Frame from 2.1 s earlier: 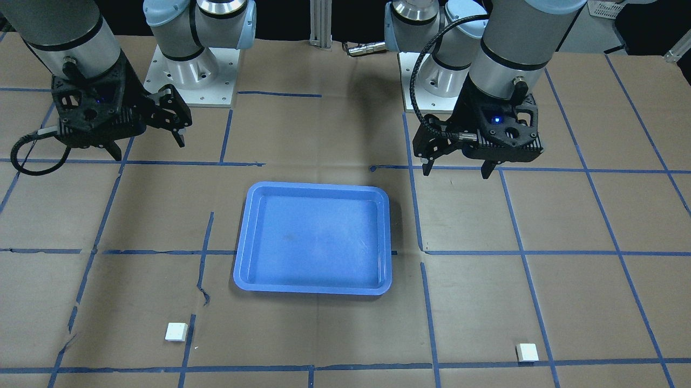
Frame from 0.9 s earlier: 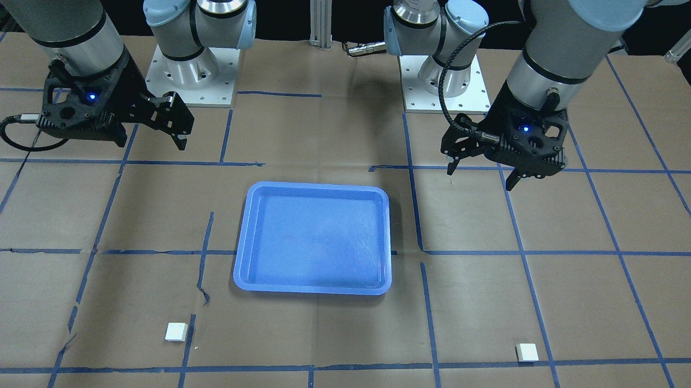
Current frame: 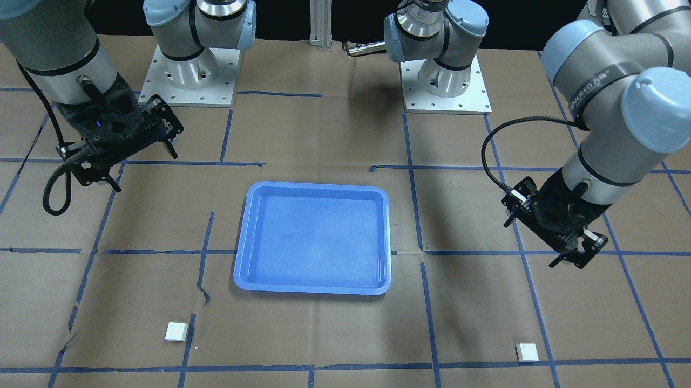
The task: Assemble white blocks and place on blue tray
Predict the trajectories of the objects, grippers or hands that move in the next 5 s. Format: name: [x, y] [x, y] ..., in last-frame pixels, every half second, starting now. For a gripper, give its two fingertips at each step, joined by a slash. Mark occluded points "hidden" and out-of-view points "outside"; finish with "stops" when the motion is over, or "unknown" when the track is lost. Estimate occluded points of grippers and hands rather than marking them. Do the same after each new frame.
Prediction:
small white block: [527, 352] [527, 352] [527, 352] [527, 352] [527, 352] [528, 350] [529, 347] [502, 336] [443, 300] [377, 256] [346, 241]
robot's left gripper: [550, 263]/[509, 226] [556, 317]/[522, 274] [545, 348]/[525, 302] [544, 374]/[535, 328] [540, 379]/[532, 334] [532, 374]/[527, 338] [532, 360]/[529, 343] [491, 340]/[490, 322] [415, 292]/[415, 276] [378, 257]/[377, 241] [341, 240]/[339, 226]
robot's right gripper: [173, 159]/[122, 188] [128, 164]/[97, 209] [103, 205]/[89, 254] [121, 263]/[115, 312] [146, 290]/[138, 337] [162, 301]/[153, 347] [169, 305]/[159, 350] [174, 309]/[164, 353] [175, 308]/[165, 352] [175, 315]/[167, 350] [176, 320]/[170, 346]

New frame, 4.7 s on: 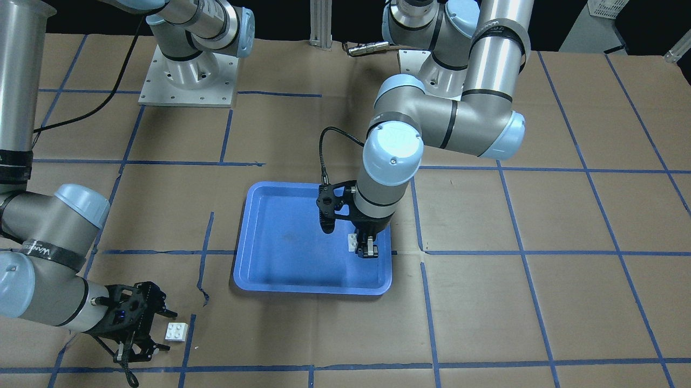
small white block: [176, 332] [176, 332] [175, 333] [169, 338] [162, 320] [167, 290] [193, 266] [213, 252] [226, 238] [253, 235] [280, 233]
small white block: [356, 242] [342, 240] [327, 238] [316, 235] [320, 229] stops
robot's left gripper: [363, 251]/[361, 236] [333, 237]/[332, 223] [320, 241]/[319, 228] [318, 242]/[317, 229] [322, 236]/[321, 223] [327, 231]/[325, 218] [326, 235]/[324, 217] [339, 239]/[332, 205] [373, 213]/[359, 177] [414, 184]/[389, 150] [459, 172]/[424, 142]
robot's right gripper: [175, 317]/[168, 349] [176, 323]/[171, 343] [174, 325]/[170, 342] [169, 330]/[164, 348] [155, 318]/[149, 337] [168, 277]/[163, 296] [202, 254]/[198, 271] [211, 243]/[208, 259] [233, 231]/[230, 247] [269, 226]/[267, 240] [285, 225]/[284, 238]

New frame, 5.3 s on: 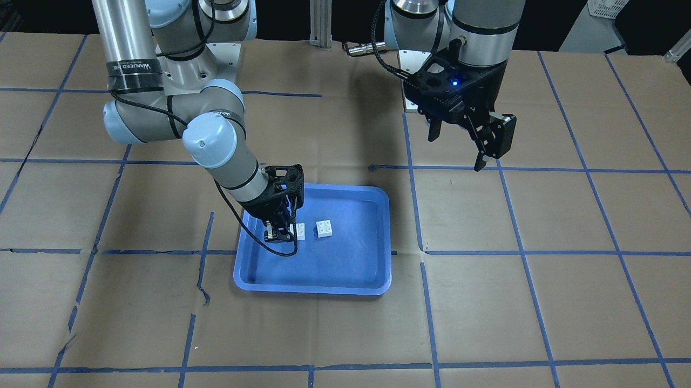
small white block: [298, 231] [302, 237] [307, 234] [309, 233] [310, 232] stops
robot's left gripper: [478, 167]/[435, 142] [488, 158]/[435, 145] [479, 150]/[426, 143] [485, 141]/[434, 134] [487, 139]/[435, 132] [487, 139]/[436, 132] [489, 139]/[437, 133] [489, 138]/[437, 131] [491, 134]/[439, 128] [496, 133]/[445, 128] [497, 133]/[445, 128]
robot's right gripper: [294, 227]/[293, 240] [298, 232]/[297, 245] [304, 229]/[303, 242] [305, 228]/[303, 241] [306, 227]/[304, 240] [309, 225]/[308, 238] [309, 224]/[308, 237] [310, 224]/[309, 236] [311, 223]/[309, 236] [311, 216]/[308, 241] [311, 212]/[307, 245]

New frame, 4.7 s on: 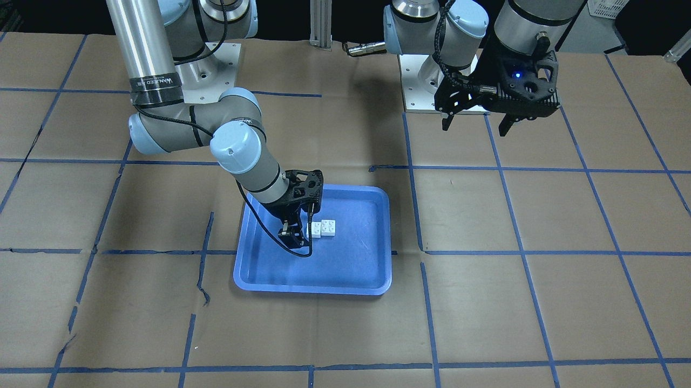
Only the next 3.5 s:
robot's left gripper: [497, 133]/[445, 128] [497, 133]/[445, 128] [498, 136]/[446, 131] [501, 135]/[449, 130] [507, 138]/[455, 134] [513, 138]/[459, 133] [514, 144]/[460, 140] [522, 165]/[472, 162]
robot's right gripper: [311, 212]/[307, 244] [311, 212]/[307, 245] [308, 210]/[303, 244] [294, 206]/[284, 244] [247, 210]/[219, 248] [207, 201]/[158, 220] [190, 184]/[135, 185] [180, 172]/[123, 168]

